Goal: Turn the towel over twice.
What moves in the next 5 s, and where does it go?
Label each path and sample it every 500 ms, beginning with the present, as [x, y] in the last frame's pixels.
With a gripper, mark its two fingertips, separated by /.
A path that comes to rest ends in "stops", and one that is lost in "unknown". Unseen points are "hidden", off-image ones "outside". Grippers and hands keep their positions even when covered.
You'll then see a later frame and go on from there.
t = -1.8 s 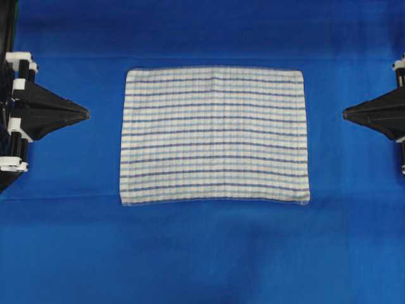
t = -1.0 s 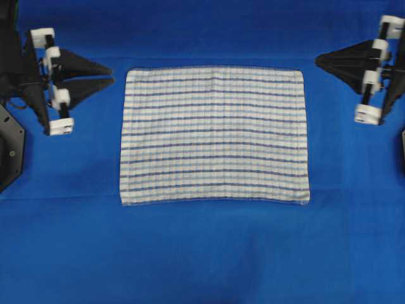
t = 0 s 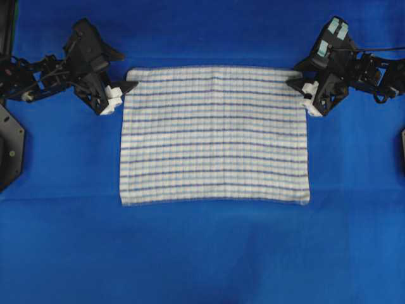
blue-striped white towel: [215, 135] [215, 134] [214, 117] [213, 78] [214, 40] [213, 19] [213, 56] [213, 96] [214, 118] [214, 130] [215, 134]
robot's left gripper: [126, 53]/[141, 83] [129, 70]/[130, 73] [132, 59]/[134, 62] [133, 8]/[135, 13] outside outside [116, 55]/[118, 60] [124, 127]/[124, 131] [131, 169]/[130, 174] [128, 175]/[126, 188] [132, 165]/[126, 199]
robot's right gripper: [286, 90]/[300, 64] [290, 81]/[296, 71] [290, 69]/[296, 59] [294, 23]/[301, 12] outside outside [311, 56]/[316, 41] [307, 130]/[309, 117] [300, 175]/[301, 161] [301, 183]/[301, 169] [298, 199]/[299, 163]

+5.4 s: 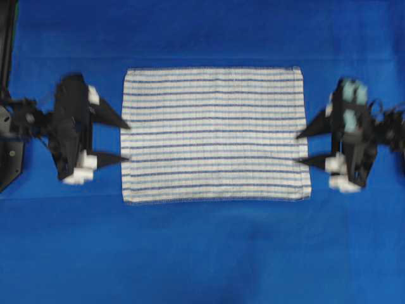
blue-striped white towel: [215, 134] [215, 134] [215, 134] [215, 134] [215, 134] [214, 132] [214, 107] [214, 62] [212, 28] [210, 29] [212, 66]
robot's left gripper: [134, 123]/[134, 159] [120, 89]/[123, 126] [123, 65]/[131, 100] [126, 53]/[139, 83] [130, 60]/[141, 84] [131, 70]/[132, 73] [136, 36]/[138, 39] outside outside outside [125, 78]/[126, 82]
robot's right gripper: [297, 167]/[298, 129] [302, 119]/[309, 79] [296, 92]/[311, 59] [291, 79]/[308, 52] [286, 82]/[302, 57] [293, 76]/[299, 66] [297, 46]/[304, 36] outside outside outside [307, 87]/[312, 71]

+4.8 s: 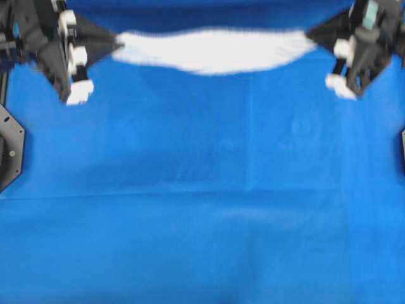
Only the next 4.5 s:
blue-striped white towel: [213, 49] [210, 93] [209, 128] [209, 133] [210, 137] stops
robot's left gripper: [127, 41]/[128, 45] [124, 129]/[124, 133] [126, 180]/[125, 184] [128, 183]/[126, 195] [133, 175]/[125, 214] [131, 151]/[124, 193] [98, 106]/[92, 154] [64, 100]/[61, 146] [65, 107]/[61, 151] [65, 107]/[61, 151]
robot's right gripper: [307, 47]/[314, 31] [305, 136]/[308, 122] [300, 189]/[302, 175] [298, 197]/[299, 181] [294, 209]/[298, 173] [299, 185]/[302, 144] [332, 143]/[338, 96] [363, 133]/[369, 88] [362, 140]/[367, 101] [362, 141]/[367, 101]

